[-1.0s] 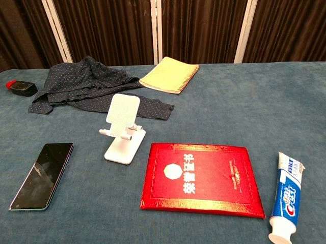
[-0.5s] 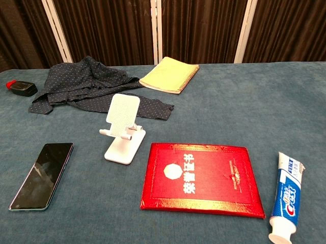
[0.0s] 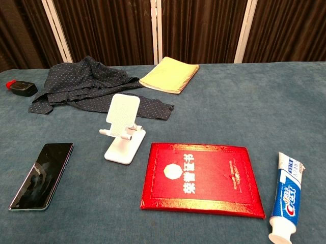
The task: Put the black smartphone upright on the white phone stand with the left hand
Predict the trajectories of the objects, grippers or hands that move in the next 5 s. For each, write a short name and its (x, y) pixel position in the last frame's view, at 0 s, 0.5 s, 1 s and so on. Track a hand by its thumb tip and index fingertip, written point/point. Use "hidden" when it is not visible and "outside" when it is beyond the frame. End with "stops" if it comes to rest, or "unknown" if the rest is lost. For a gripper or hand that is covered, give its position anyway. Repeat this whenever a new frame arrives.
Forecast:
black smartphone: (44, 175) (44, 175) (48, 174) (57, 171) (60, 172) (60, 172) (60, 172) (60, 172) (54, 168) (57, 135) (90, 83)
left robot hand: outside (0, 175)/(39, 121) (16, 191)/(62, 135) (35, 193)/(79, 137) (27, 186)/(78, 133) (19, 184)/(82, 144) (32, 192)/(94, 159) (38, 192)/(91, 168) (42, 185)/(77, 165) (50, 152)/(81, 134) (74, 98)/(112, 98)

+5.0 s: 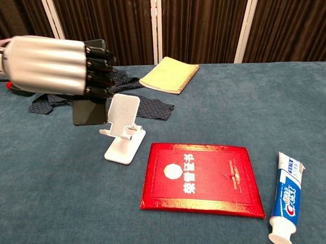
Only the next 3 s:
black smartphone: (90, 83) (116, 85) (122, 90) (123, 96) (122, 99) (125, 101) (125, 101)
left robot hand: (74, 98)/(112, 98) (97, 97)/(138, 101) (103, 100)/(143, 107) (104, 104)/(142, 112) (101, 106)/(142, 114) (101, 105)/(149, 113) (104, 65)/(163, 44)

